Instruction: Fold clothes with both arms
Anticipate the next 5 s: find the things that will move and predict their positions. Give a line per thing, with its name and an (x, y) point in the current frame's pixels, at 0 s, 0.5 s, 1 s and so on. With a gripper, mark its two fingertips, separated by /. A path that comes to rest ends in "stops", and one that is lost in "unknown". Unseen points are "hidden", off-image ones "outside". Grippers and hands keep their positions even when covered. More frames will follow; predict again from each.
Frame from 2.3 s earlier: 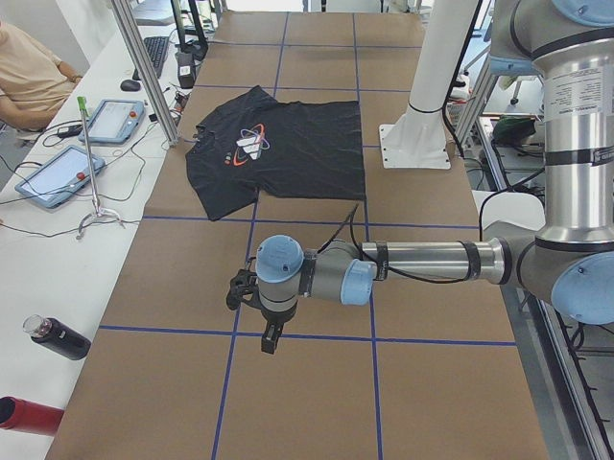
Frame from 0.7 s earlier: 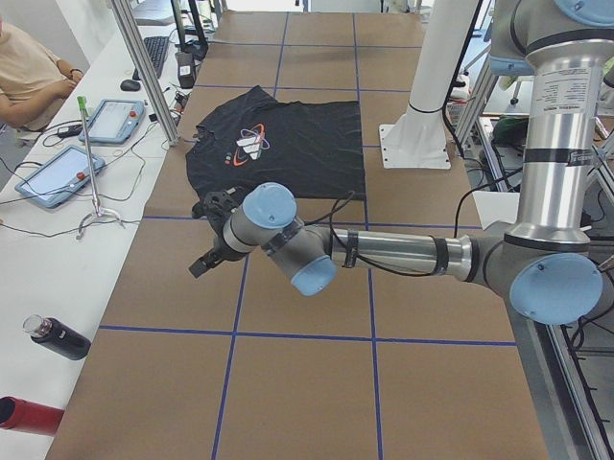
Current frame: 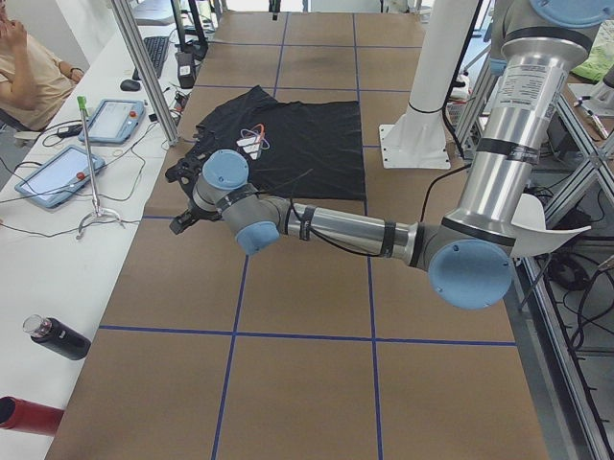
robot's left gripper: (182, 226)/(209, 209) (187, 219)/(212, 203) (189, 219)/(213, 202) (189, 220)/(214, 203) (189, 220)/(214, 203) (189, 221)/(214, 204) (189, 221)/(214, 204) (189, 220)/(214, 203) (189, 220)/(213, 203) (189, 220)/(214, 203) (189, 213)/(209, 194)
robot's right gripper: (272, 25)/(268, 17) (258, 62)/(258, 52) (259, 83)/(259, 74) (254, 89)/(255, 82) (254, 89)/(255, 83) (255, 88)/(255, 86) (254, 86)/(254, 86) (246, 89)/(247, 88) (249, 109)/(249, 109) (254, 117)/(255, 117) (250, 111)/(254, 101)

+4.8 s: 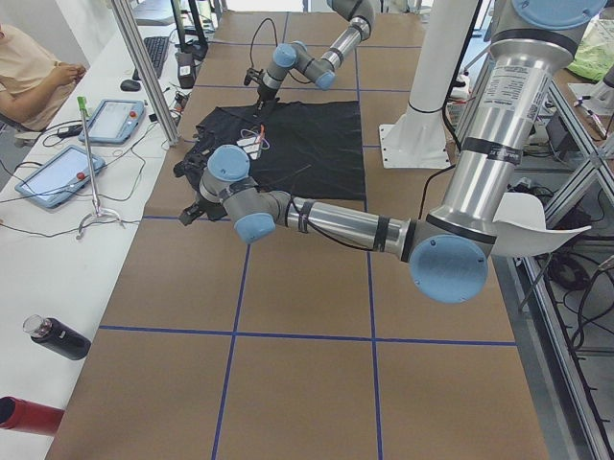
robot's left gripper: (189, 219)/(213, 201) (190, 206)/(205, 187) (198, 215)/(207, 195) (204, 221)/(210, 204) (210, 220)/(215, 209) (211, 221)/(214, 213) stops
robot's right gripper: (252, 118)/(255, 111) (250, 93)/(253, 81) (254, 66)/(255, 55) (259, 59)/(258, 49) stops

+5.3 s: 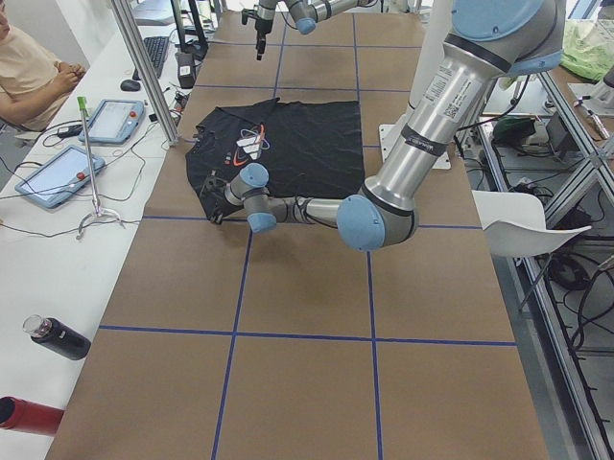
robot's left gripper: (211, 220)/(212, 215) (210, 211)/(210, 211) (212, 188)/(212, 188) (231, 160)/(231, 160) (233, 156)/(233, 156) (236, 158)/(239, 145) (260, 158)/(268, 139) (303, 172)/(308, 152) (345, 190)/(347, 170) (361, 196)/(361, 178) (362, 196)/(362, 184)
robot's right gripper: (259, 60)/(258, 50) (259, 60)/(258, 50) (259, 60)/(258, 50) (258, 60)/(258, 50) (259, 60)/(258, 50) (259, 60)/(259, 51) (279, 66)/(281, 58) (320, 77)/(322, 69) (344, 84)/(344, 75) stops

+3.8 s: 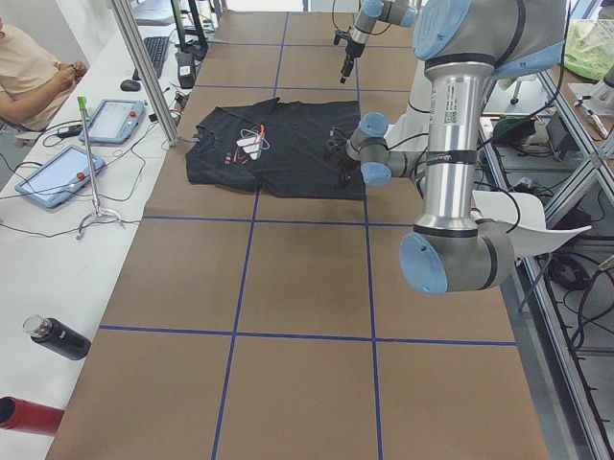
robot's left gripper: (333, 185)/(336, 165) (359, 195)/(360, 175) (362, 195)/(362, 183) (362, 198)/(362, 186) (362, 200)/(362, 188) (361, 194)/(361, 193) (361, 189)/(361, 188) (361, 184)/(361, 183) stops
robot's right gripper: (340, 83)/(341, 74) (345, 84)/(346, 75) (345, 84)/(345, 75) (345, 84)/(345, 75) (345, 84)/(345, 75) (345, 85)/(346, 76) (348, 93)/(347, 83) (347, 101)/(347, 92) (351, 104)/(350, 97) (353, 104)/(353, 99) (355, 105)/(354, 100)

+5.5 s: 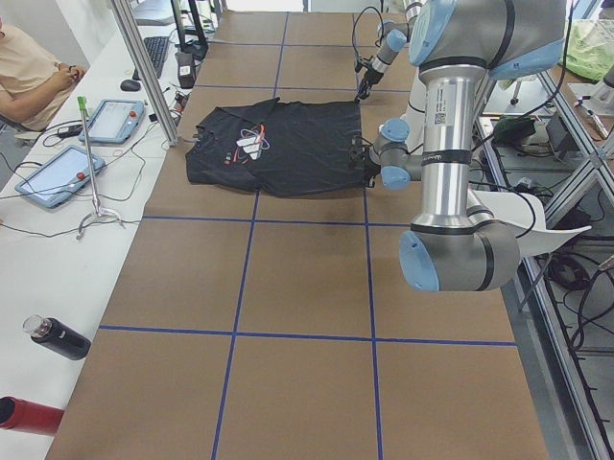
black t-shirt: (279, 148) (282, 144) (284, 141) (297, 141) (304, 144) (292, 148) (283, 149) (282, 147) stops
robot's left gripper: (361, 183)/(361, 183) (361, 181)/(361, 180) (365, 160)/(365, 159) (385, 124)/(385, 123) (361, 132)/(361, 132) (300, 142)/(300, 141) (271, 145)/(271, 145) (248, 162)/(248, 162) (240, 179)/(240, 178) (236, 178)/(236, 178) (232, 177)/(232, 177)
robot's right gripper: (355, 104)/(355, 101) (355, 101)/(355, 101) (357, 82)/(357, 82) (379, 59)/(379, 59) (361, 62)/(361, 62) (323, 66)/(323, 66) (295, 61)/(295, 61) (276, 70)/(277, 70) (267, 80)/(267, 79) stops

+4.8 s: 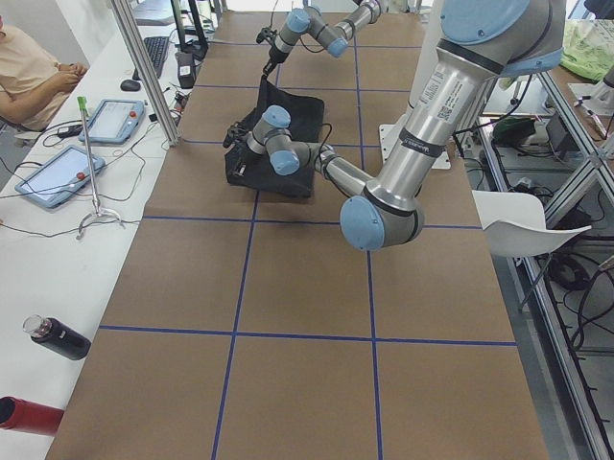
black t-shirt: (277, 146) (277, 147) (276, 149) (276, 149) (276, 149) (275, 150) (272, 156) (269, 162) (257, 169) (247, 174) (242, 177)
robot's left gripper: (233, 177)/(234, 177) (232, 178)/(232, 177) (230, 178)/(235, 167) (247, 190)/(256, 173) (281, 202)/(288, 182) (299, 200)/(303, 181) (303, 193)/(304, 191) (290, 204)/(290, 204) (220, 214)/(220, 213) (179, 210)/(182, 207) (180, 211)/(194, 195)
robot's right gripper: (264, 78)/(264, 78) (263, 77)/(263, 77) (260, 81)/(265, 75) (265, 78)/(271, 68) (268, 78)/(274, 68) (268, 78)/(274, 69) (268, 79)/(275, 69) (271, 83)/(277, 73) (273, 85)/(279, 75) (275, 86)/(280, 76) (270, 103)/(278, 93)

